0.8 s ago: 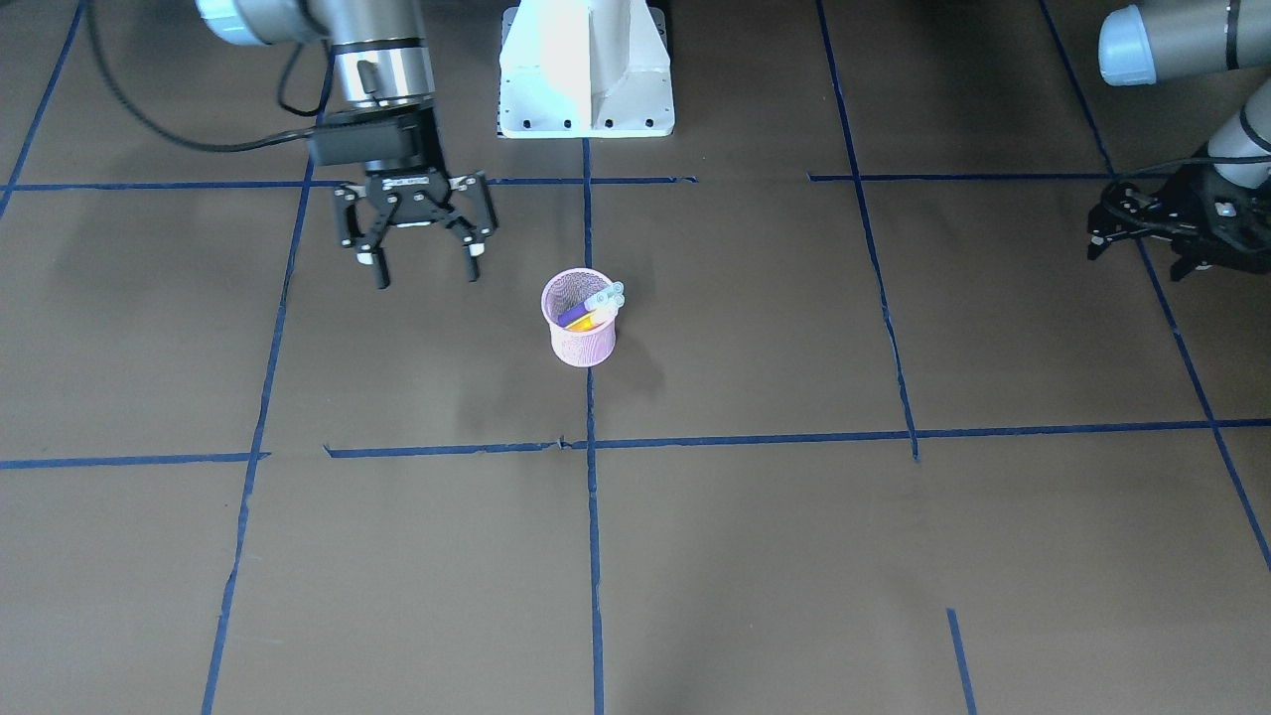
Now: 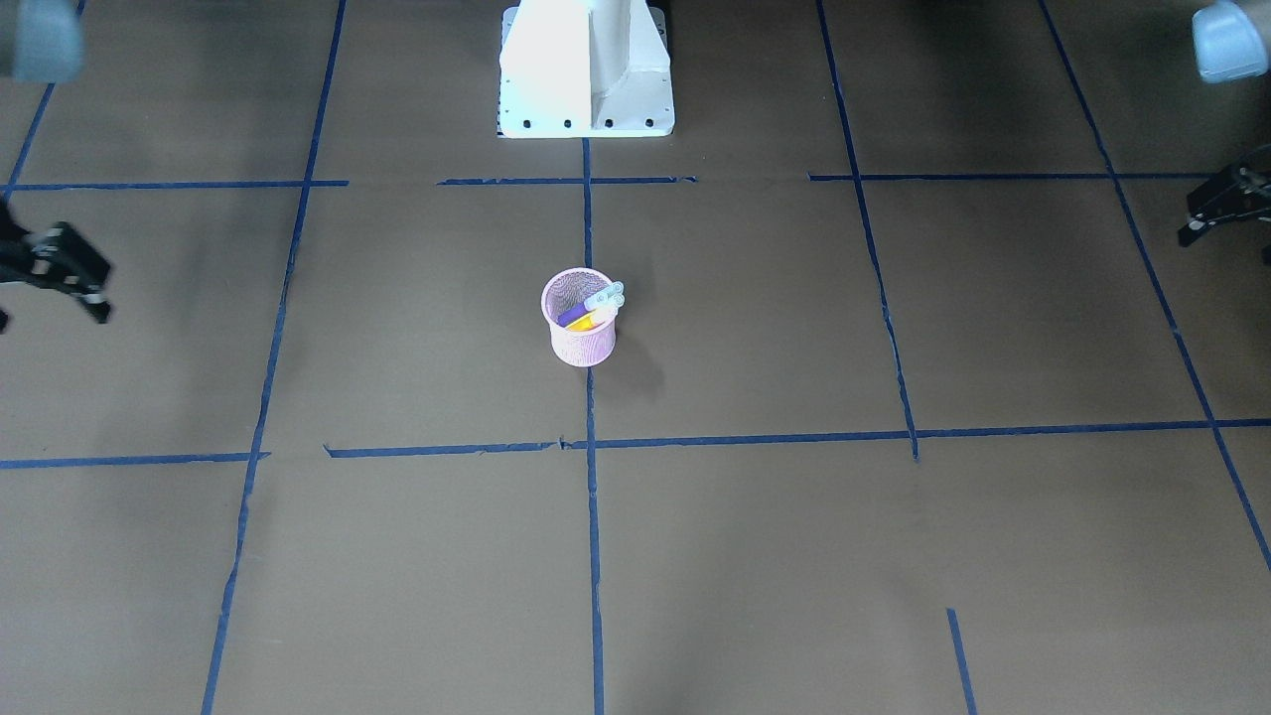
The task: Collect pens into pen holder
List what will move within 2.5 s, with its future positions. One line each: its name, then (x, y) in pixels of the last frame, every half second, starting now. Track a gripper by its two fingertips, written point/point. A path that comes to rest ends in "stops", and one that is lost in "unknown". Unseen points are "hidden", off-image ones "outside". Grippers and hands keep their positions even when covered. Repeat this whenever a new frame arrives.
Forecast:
robot's left gripper: (1259, 259)/(1182, 241) outside/(1269, 220) outside stops
robot's right gripper: (102, 328)/(11, 340) outside outside outside outside outside

